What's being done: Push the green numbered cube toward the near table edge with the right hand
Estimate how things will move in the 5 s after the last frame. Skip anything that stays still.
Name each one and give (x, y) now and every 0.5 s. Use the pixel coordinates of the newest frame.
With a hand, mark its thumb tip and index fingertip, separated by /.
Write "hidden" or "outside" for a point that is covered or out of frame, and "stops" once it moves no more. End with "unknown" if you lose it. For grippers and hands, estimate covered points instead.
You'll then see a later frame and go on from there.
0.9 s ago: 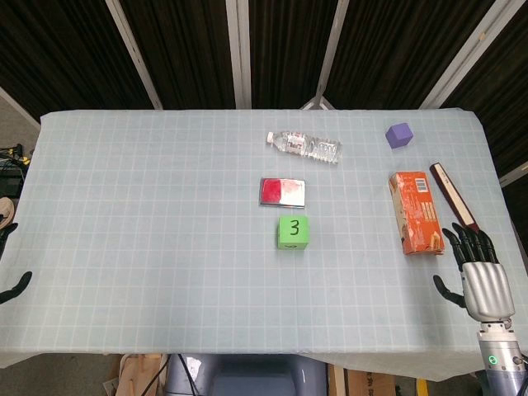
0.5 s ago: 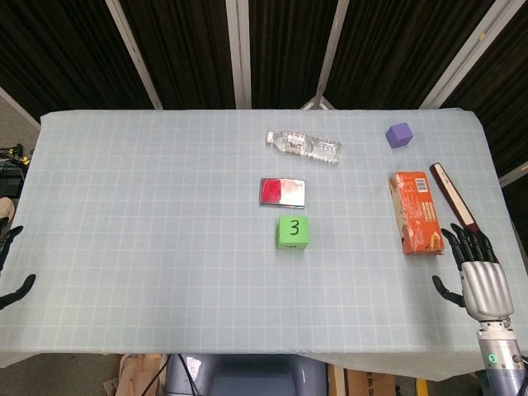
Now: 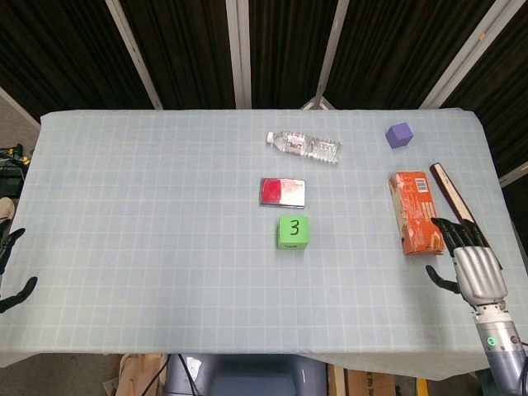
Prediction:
green numbered cube: (293, 233) (293, 233) (293, 233) (293, 233) (293, 233) (294, 237) (291, 245) (288, 253) (281, 262) (277, 267) (274, 270)
right robot hand: (428, 266)/(432, 219) (378, 230)/(366, 199) (334, 214)/(319, 195) (318, 220)/(305, 207) (315, 224)/(304, 215) (315, 231)/(303, 222) (317, 242)/(304, 234) (317, 254)/(303, 248) (311, 272)/(296, 267) (303, 288)/(287, 283) (295, 298)/(276, 291)

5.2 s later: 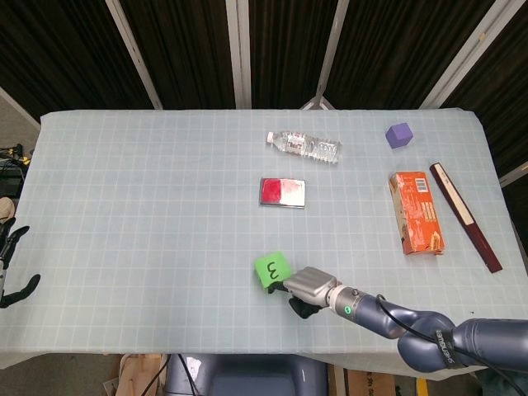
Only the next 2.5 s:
right robot hand: (290, 300)/(270, 292) (283, 306)/(259, 292) (279, 304)/(253, 288) (277, 302)/(251, 285) (315, 289)/(297, 263) (405, 253)/(407, 207)

